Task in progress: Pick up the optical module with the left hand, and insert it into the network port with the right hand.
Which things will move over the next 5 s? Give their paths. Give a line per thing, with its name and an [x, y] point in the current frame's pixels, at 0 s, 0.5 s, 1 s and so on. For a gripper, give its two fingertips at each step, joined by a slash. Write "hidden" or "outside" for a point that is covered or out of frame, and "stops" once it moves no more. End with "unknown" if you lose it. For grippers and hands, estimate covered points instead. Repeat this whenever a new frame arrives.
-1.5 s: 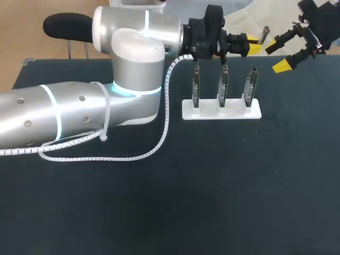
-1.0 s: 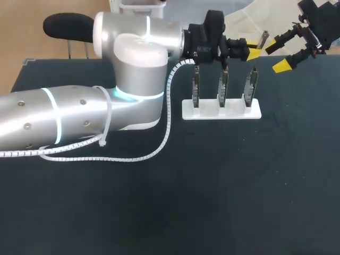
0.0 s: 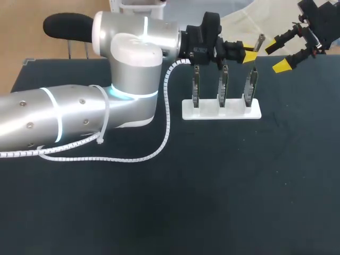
robot's right gripper: [274, 69]/[266, 52] [274, 69]/[266, 52] [274, 69]/[266, 52] [274, 69]/[266, 52] [274, 69]/[266, 52] [274, 69]/[266, 52] [274, 69]/[266, 52] [274, 69]/[266, 52] [274, 69]/[266, 52] [274, 69]/[266, 52] [274, 62]/[269, 45]

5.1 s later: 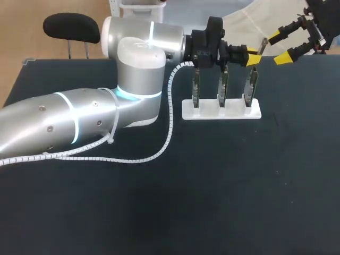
robot's left gripper: [258, 55]/[259, 58] [258, 55]/[259, 58] [258, 55]/[259, 58] [258, 55]/[259, 58] [258, 55]/[259, 58] [258, 55]/[259, 58] [258, 55]/[259, 58] [258, 56]/[259, 59] [257, 53]/[259, 61] [256, 47]/[261, 67] [257, 45]/[261, 64]
robot's right gripper: [275, 60]/[269, 43] [272, 53]/[265, 34] [268, 53]/[259, 35] [266, 52]/[258, 34] [265, 53]/[258, 35] [267, 53]/[259, 35] [265, 49]/[260, 38] [263, 46]/[262, 43] stops

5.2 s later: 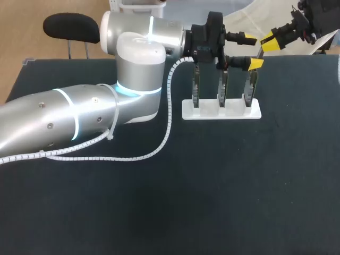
small metal optical module: [261, 52] [261, 52] [261, 52] [261, 52] [261, 52] [261, 52] [261, 52] [262, 53] [259, 55] [257, 57] [257, 58]
robot's left gripper: [255, 42]/[261, 62] [253, 41]/[257, 61] [247, 47]/[252, 65] [245, 52]/[251, 69] stops
robot's right gripper: [262, 47]/[261, 45] [262, 47]/[261, 44] [263, 47]/[261, 44] [263, 47]/[261, 44] [263, 47]/[261, 44] [263, 47]/[261, 44] [263, 47]/[261, 44] [263, 48]/[262, 45] [259, 48]/[258, 45] [257, 51]/[256, 48] [256, 53]/[255, 50]

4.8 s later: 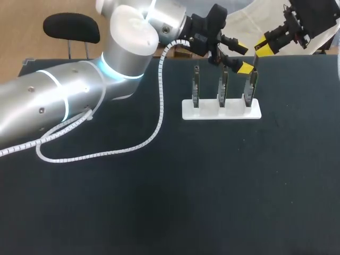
small metal optical module: [257, 58] [257, 59] [257, 60] [256, 61] [257, 61] [257, 61] [256, 61] [256, 62] [256, 63] [255, 65] [255, 67]
robot's right gripper: [257, 53]/[255, 50] [257, 54]/[256, 50] [257, 55]/[255, 51] [256, 55]/[255, 52] [257, 54]/[256, 51] [257, 55]/[256, 52] [257, 56]/[256, 53] [256, 57]/[255, 53] [256, 58]/[255, 55] [256, 60]/[255, 57] [257, 65]/[254, 56]

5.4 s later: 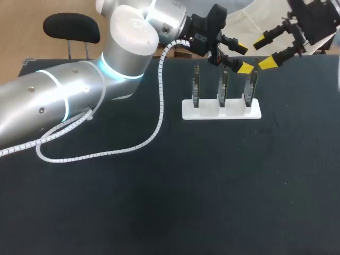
robot's right gripper: [260, 65]/[255, 48] [276, 57]/[267, 41] [272, 53]/[267, 42] [267, 48]/[267, 47] [260, 49]/[260, 49] [257, 52]/[257, 52] [256, 54]/[256, 54] [255, 54]/[255, 54] [254, 54]/[254, 54] [254, 56]/[254, 56] [254, 59]/[254, 59]

